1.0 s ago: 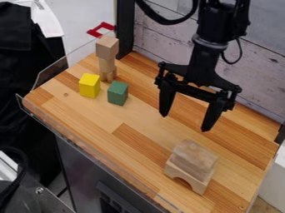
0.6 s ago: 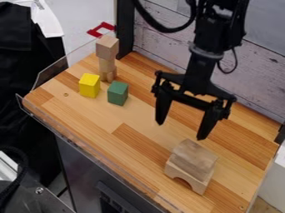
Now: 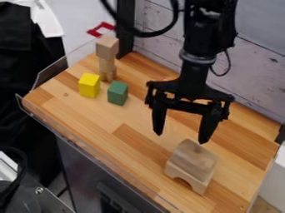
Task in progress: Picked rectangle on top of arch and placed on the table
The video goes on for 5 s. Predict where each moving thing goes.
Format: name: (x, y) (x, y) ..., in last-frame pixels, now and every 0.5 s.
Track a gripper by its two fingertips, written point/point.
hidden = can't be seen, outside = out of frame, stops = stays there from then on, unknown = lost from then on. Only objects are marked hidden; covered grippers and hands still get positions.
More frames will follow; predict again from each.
rectangular wooden block: (194, 160) (194, 160) (194, 160) (195, 159) (199, 159) (190, 137) (178, 113) (172, 105) (165, 102) (159, 107) (157, 108)
black robot gripper: (159, 135)/(202, 143) (172, 146)/(208, 135) (177, 162)/(206, 142) (187, 169)/(213, 149) (196, 174)/(216, 156) (189, 153)/(205, 136) (177, 129)/(191, 112) (171, 120)/(184, 104) (165, 116)/(177, 101) (158, 120)/(170, 105) (154, 118)/(170, 102)

